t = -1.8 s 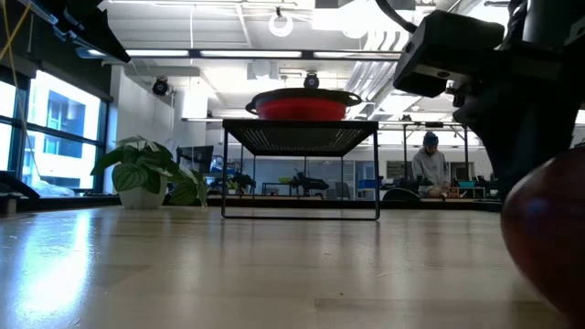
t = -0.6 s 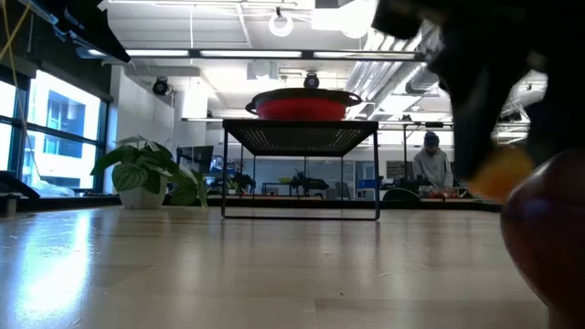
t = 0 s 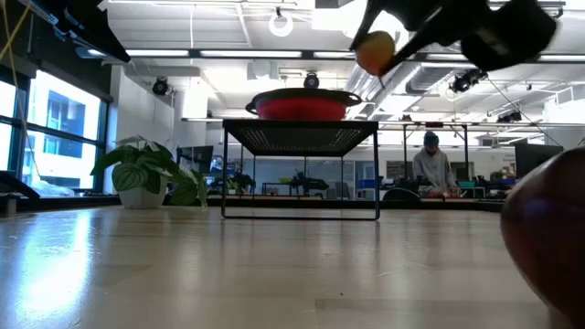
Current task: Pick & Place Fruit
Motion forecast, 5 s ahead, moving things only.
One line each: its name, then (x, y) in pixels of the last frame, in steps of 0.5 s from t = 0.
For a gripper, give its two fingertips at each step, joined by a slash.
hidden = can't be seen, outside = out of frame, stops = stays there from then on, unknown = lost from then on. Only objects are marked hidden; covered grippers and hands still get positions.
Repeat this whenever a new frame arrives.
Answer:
small orange fruit: (376, 53) (293, 11) (284, 16) (286, 11) (285, 23) (278, 68) hidden hidden hidden hidden hidden
robot's right gripper: (356, 55)/(380, 74) (286, 10)/(297, 29) (272, 13)/(277, 29) (279, 10)/(282, 24) (284, 11)/(290, 20) (269, 68)/(276, 74) (277, 96)/(284, 98) (277, 102)/(284, 104) (275, 100)/(286, 104) (278, 28)/(288, 37) outside/(286, 2)

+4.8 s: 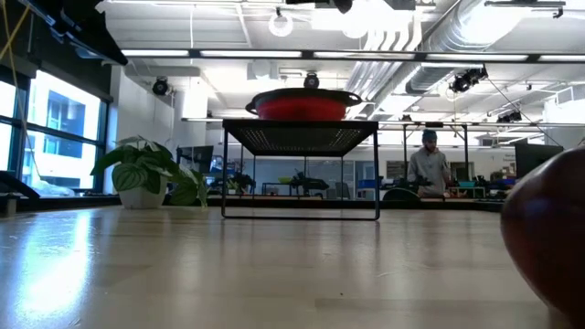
robot's left gripper: (128, 63)/(128, 63) (121, 68)/(121, 68) (115, 67)/(115, 67) (107, 66)/(107, 66) (114, 64)/(114, 64) (125, 69)/(125, 69) (100, 69)/(100, 69) (71, 26)/(71, 26) (16, 27)/(16, 27) outside outside
robot's right gripper: outside/(287, 3) outside/(290, 5) outside (333, 15)/(333, 16) (354, 48)/(354, 49) (354, 51)/(354, 51) (353, 54)/(353, 54) (350, 59)/(350, 59) stops

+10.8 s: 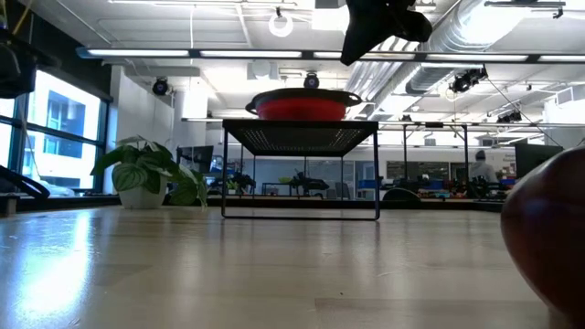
small red fruit: hidden (8, 119) (87, 19) hidden (224, 8) (245, 20) (275, 55) hidden hidden hidden hidden
robot's left gripper: outside outside (69, 46)/(83, 21) outside (219, 14)/outside (244, 25)/(248, 9) (272, 60)/(277, 49) (286, 88)/(293, 83) (281, 98)/(289, 96) (286, 103)/(294, 100) (285, 103)/(299, 97)
robot's right gripper: (346, 64)/(346, 64) (346, 64)/(346, 64) (347, 65)/(348, 65) (365, 72)/(366, 72) (380, 53)/(380, 53) (386, 51)/(386, 51) (391, 51)/(392, 51) stops

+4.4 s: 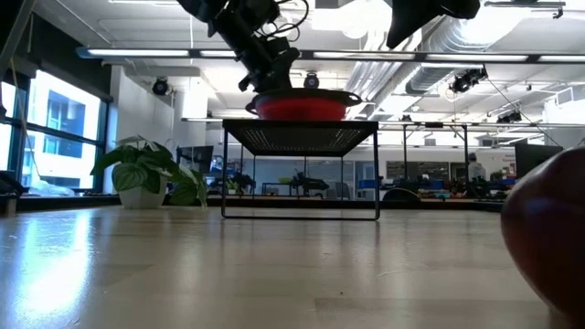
robot's left gripper: (285, 102)/(293, 100) (284, 104)/(297, 99) (281, 72)/(293, 63) (278, 48)/(283, 40) outside outside outside outside outside stops
robot's right gripper: (391, 48)/(391, 48) (391, 48)/(391, 48) (391, 49)/(391, 49) (394, 44)/(394, 44) (401, 35)/(401, 35) (404, 5)/(404, 5) outside outside outside outside outside

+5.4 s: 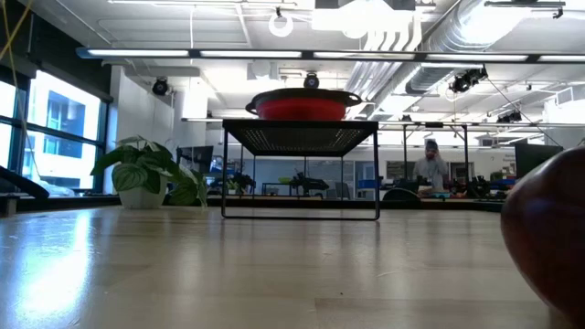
dark red pomegranate: (583, 234) (432, 231) (345, 223) (411, 215) (536, 220) (583, 224) (575, 220) (578, 215) (583, 212) stops
robot's right gripper: outside (550, 105)/outside (468, 122)/outside outside/(409, 117) (496, 91)/(551, 130) (496, 109)/(520, 144) outside/(545, 141) outside/(518, 201) outside/(514, 221) (503, 114)/(514, 122) (574, 102)/(559, 119)

